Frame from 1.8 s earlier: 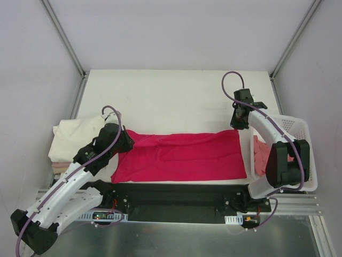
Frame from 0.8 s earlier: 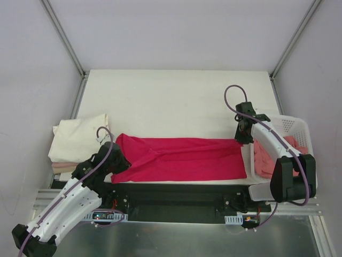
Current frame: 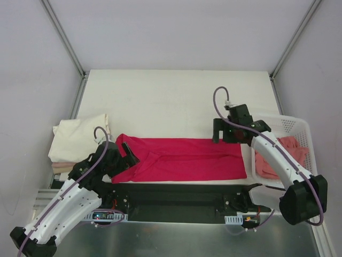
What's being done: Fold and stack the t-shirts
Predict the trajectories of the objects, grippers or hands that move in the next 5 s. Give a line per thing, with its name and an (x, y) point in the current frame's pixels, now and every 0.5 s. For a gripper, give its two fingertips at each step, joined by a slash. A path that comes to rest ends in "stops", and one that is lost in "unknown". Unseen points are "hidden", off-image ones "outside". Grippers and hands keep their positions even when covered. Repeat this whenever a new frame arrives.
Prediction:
robot's left gripper: (123, 169)/(139, 160) (122, 152)/(137, 141) (127, 148)/(141, 137) (127, 149)/(141, 138) (127, 149)/(141, 139) (127, 148)/(141, 138) (126, 148)/(141, 137) (126, 148)/(140, 137) (126, 149)/(140, 138) (126, 149)/(140, 139) (130, 145)/(144, 137)
robot's right gripper: (213, 141)/(231, 141) (156, 152)/(164, 140) (144, 155)/(149, 146) (144, 158)/(147, 152) (149, 160)/(149, 159) (157, 174)/(159, 171) (148, 164)/(154, 155) (156, 162)/(158, 159) (161, 164)/(161, 163) (166, 170)/(172, 163) (167, 167)/(182, 154)

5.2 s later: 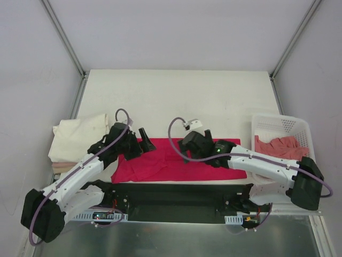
crimson t-shirt: (179, 160) (181, 156) (181, 143) (178, 139) (176, 135) (174, 130) stops
robot's left gripper: (140, 154)/(155, 147) (142, 156)/(158, 149) (161, 114)/(176, 107) (177, 99)/(189, 92) (170, 94)/(181, 84) (166, 91)/(178, 82) (161, 114)/(178, 110) (146, 175)/(163, 172) (154, 177)/(159, 176) (156, 179)/(157, 178) (155, 183)/(156, 183)
robot's right gripper: (184, 155)/(202, 148) (204, 147)/(222, 148) (187, 160)/(203, 160) (167, 177)/(181, 172) (177, 164)/(193, 160) (192, 161)/(209, 159) (193, 171)/(209, 170) (190, 173)/(206, 174) (190, 176)/(202, 177) (195, 179)/(196, 179) (197, 184)/(197, 184)

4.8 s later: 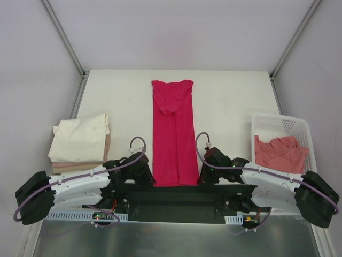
crimson t-shirt: (174, 134) (174, 130) (174, 118) (174, 116) (174, 115) (174, 115) (174, 115) (173, 116) (175, 130) (178, 142) (179, 131)
robot's left gripper: (155, 182)/(155, 182) (159, 170)/(159, 170) (155, 133)/(156, 133) (158, 119)/(158, 119) (151, 122)/(166, 115) (142, 141)/(157, 134) (148, 148)/(157, 144) (154, 146)/(154, 146) (155, 152)/(155, 152) (158, 170)/(158, 170) (157, 144)/(158, 144)
robot's right gripper: (198, 183)/(198, 183) (193, 167)/(193, 167) (192, 133)/(193, 133) (191, 119)/(191, 119) (184, 117)/(199, 120) (183, 140)/(198, 141) (187, 148)/(202, 151) (189, 146)/(196, 148) (193, 153)/(193, 153) (196, 175)/(196, 175) (204, 146)/(204, 146)

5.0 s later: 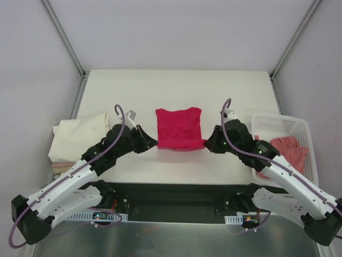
crimson t-shirt: (180, 130) (178, 127) (179, 126) (179, 125) (179, 124) (179, 124) (179, 124) (173, 127) (147, 133) (122, 134) (105, 126)
robot's left gripper: (157, 142)/(157, 141) (152, 119)/(152, 119) (153, 108)/(154, 108) (155, 106)/(159, 103) (149, 111)/(164, 105) (153, 128)/(165, 122) (161, 126)/(166, 124) (164, 125)/(164, 125) (132, 129)/(132, 129) (110, 126)/(110, 127) (94, 116)/(95, 117)
robot's right gripper: (205, 144)/(205, 144) (204, 123)/(204, 123) (202, 112)/(202, 112) (199, 107)/(201, 108) (195, 107)/(209, 113) (202, 135)/(217, 137) (215, 144)/(232, 145) (220, 147)/(238, 147) (224, 149)/(242, 149) stops

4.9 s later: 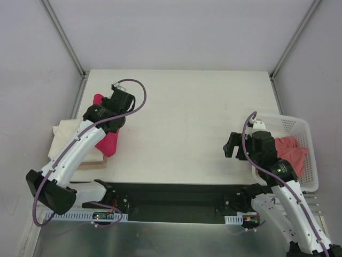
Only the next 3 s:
crimson t-shirt: (106, 126) (95, 126) (91, 134) (87, 138) (81, 138) stops
robot's left gripper: (95, 117)/(96, 117) (79, 116)/(80, 116) (72, 127)/(73, 127) (58, 129)/(78, 131) (62, 128)/(84, 124) (117, 129)/(137, 124) (137, 140)/(157, 139)
robot's right gripper: (224, 147)/(243, 148) (225, 147)/(243, 148) (225, 147)/(243, 148) (225, 147)/(243, 148) (225, 147)/(243, 148) (225, 146)/(244, 148) (220, 151)/(237, 154)

